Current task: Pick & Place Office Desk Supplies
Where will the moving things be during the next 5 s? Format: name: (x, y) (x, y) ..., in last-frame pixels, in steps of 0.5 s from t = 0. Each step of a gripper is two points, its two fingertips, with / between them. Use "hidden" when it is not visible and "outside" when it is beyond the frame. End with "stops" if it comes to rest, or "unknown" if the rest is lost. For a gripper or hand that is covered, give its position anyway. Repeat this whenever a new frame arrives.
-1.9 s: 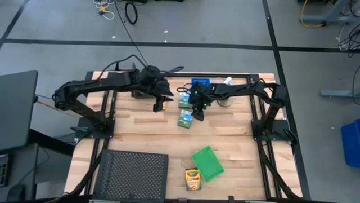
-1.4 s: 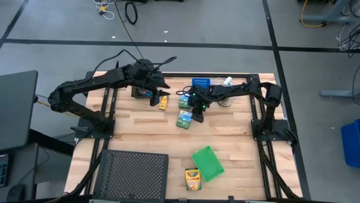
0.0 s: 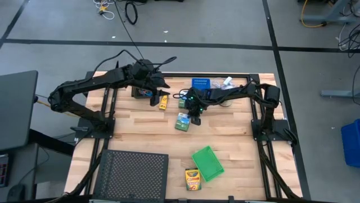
green and blue box: (182, 122) (184, 125) (184, 126) (184, 130) (185, 131) (186, 130) (186, 129) (189, 133) (195, 140) (200, 147) (204, 153)
robot's right gripper: (189, 119)/(189, 117) (189, 118)/(189, 118) (188, 119)/(188, 119) (187, 123)/(187, 123) (188, 123)/(188, 123) (189, 125)/(189, 125) (189, 122)/(189, 122) (193, 130)/(193, 130) (200, 137)/(200, 137) (204, 145)/(204, 145) (209, 151)/(209, 151)

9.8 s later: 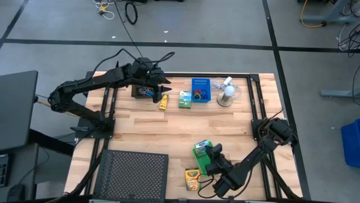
robot's right gripper: (206, 150)/(206, 146) (207, 149)/(206, 148) (209, 163)/(209, 163) (207, 160)/(207, 160) (206, 157)/(206, 157) (206, 155)/(206, 155) (205, 153)/(205, 153) stops

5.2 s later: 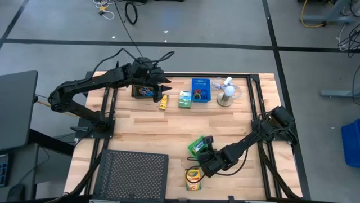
robot's left gripper: (171, 83)/(172, 89) (171, 83)/(172, 89) (171, 89)/(170, 95) (164, 82)/(164, 89) (154, 102)/(153, 108) (155, 106)/(155, 112) (158, 104)/(158, 110) (161, 102)/(162, 108) stops
robot's right gripper: (200, 151)/(200, 151) (203, 150)/(203, 150) (200, 153)/(200, 152) (196, 159)/(196, 158) (199, 131)/(199, 128) (199, 147)/(196, 138) (193, 114)/(192, 107) (185, 101)/(185, 96) (184, 103)/(183, 99) (183, 102)/(183, 102) (182, 108)/(182, 108)

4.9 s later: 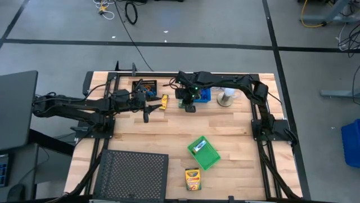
small yellow box: (164, 102) (164, 102) (164, 102) (164, 102) (164, 102) (166, 102) (168, 103) (169, 103) (169, 102) (172, 99) (174, 97)
robot's left gripper: (161, 99)/(162, 105) (161, 102)/(162, 107) (162, 100)/(164, 105) (163, 100)/(168, 107) (162, 103)/(169, 108) (160, 102)/(167, 107) (165, 103)/(172, 107) (167, 102)/(170, 104) (168, 102)/(170, 104) (171, 97)/(173, 99) (173, 98)/(175, 99)
robot's right gripper: (182, 106)/(182, 106) (181, 97)/(181, 97) (180, 87)/(180, 86) (195, 107)/(194, 97) (206, 112)/(208, 102) (208, 121)/(209, 111) stops

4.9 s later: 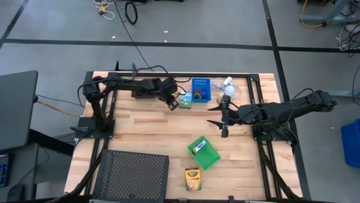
small yellow box: (174, 97) (177, 98) (180, 98) (183, 99) (185, 105) (187, 105) (191, 105) (195, 106) stops
robot's left gripper: (172, 98)/(174, 100) (175, 97)/(176, 99) (179, 93)/(180, 95) (184, 98)/(185, 101) (186, 106)/(186, 109) (188, 105)/(188, 108) (193, 104)/(194, 107) (196, 104)/(196, 107) (196, 104)/(197, 107) (196, 106)/(197, 109) (196, 106)/(197, 120)
robot's right gripper: (207, 120)/(208, 110) (204, 118)/(205, 108) (203, 114)/(204, 104) (202, 114)/(204, 104) (196, 114)/(198, 105) (193, 109)/(196, 100) (193, 108)/(195, 99) (193, 106)/(195, 100) (193, 105)/(194, 103) stops

